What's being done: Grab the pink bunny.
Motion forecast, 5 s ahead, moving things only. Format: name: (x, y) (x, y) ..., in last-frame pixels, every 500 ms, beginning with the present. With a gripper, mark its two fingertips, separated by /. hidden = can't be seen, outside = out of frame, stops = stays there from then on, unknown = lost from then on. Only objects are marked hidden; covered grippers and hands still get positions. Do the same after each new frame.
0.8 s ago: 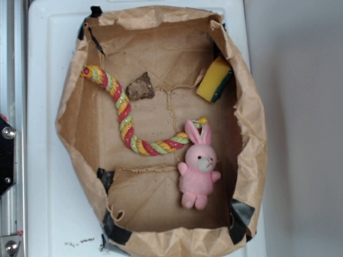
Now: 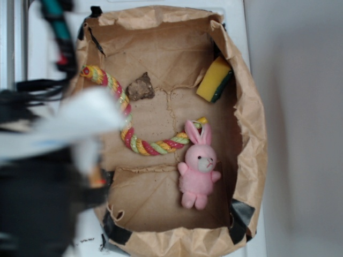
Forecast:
pink plush bunny: (199, 168) hidden hidden hidden (199, 168) (199, 168) (200, 160) (202, 154) (197, 156) (192, 148) (160, 135)
black robot gripper: outside (185, 134)/(185, 220) (183, 129)/(183, 209) (181, 123)/(181, 195) (180, 130)/(193, 183) (182, 153)/(221, 174) (189, 145)/(216, 167) (197, 137)/(215, 163) (193, 137)/(211, 168) (189, 123)/(206, 168) (170, 111)/(174, 166)

